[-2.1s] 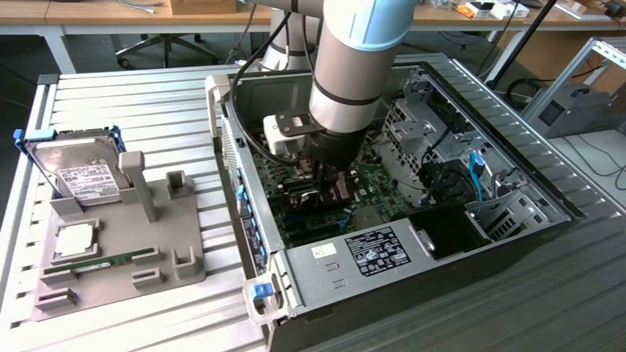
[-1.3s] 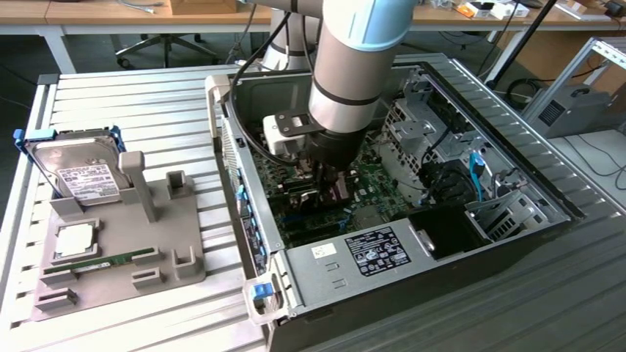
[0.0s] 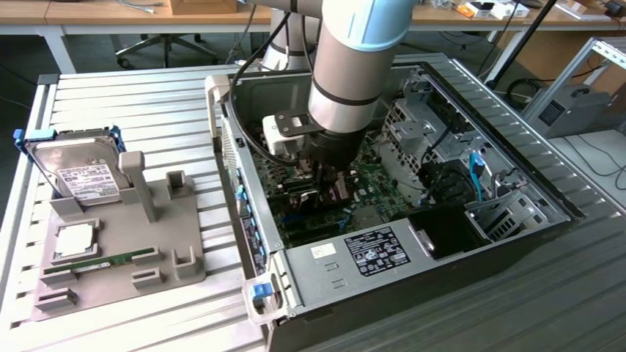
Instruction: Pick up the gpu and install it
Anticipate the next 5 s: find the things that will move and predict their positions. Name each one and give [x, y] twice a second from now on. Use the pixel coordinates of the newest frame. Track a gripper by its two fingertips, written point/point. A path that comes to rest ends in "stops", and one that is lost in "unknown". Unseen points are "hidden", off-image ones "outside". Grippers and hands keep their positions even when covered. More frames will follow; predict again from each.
gripper: [316, 192]/[319, 201] [316, 192]/[319, 201] [315, 193]/[319, 201] [315, 192]/[319, 201] [315, 192]/[319, 201] [315, 188]/[320, 201] [320, 170]/[325, 183] [323, 157]/[329, 170] stops

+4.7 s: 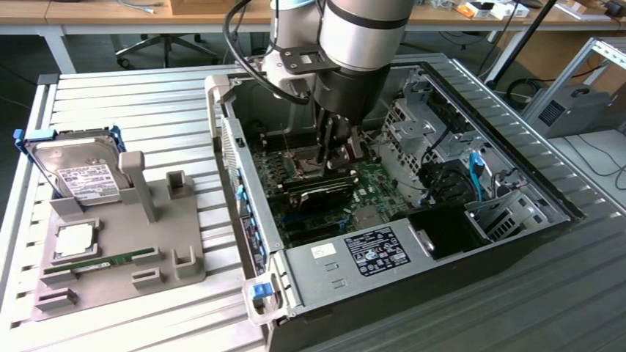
gripper: [323, 158]/[328, 170] [326, 163]/[326, 164] [325, 164]/[325, 164] [316, 165]/[316, 165] [306, 167]/[306, 167] [304, 170]/[304, 170] [300, 173]/[300, 173] [297, 174]/[298, 174] [295, 175]/[295, 176] [293, 180]/[293, 181] [292, 181]/[292, 181]

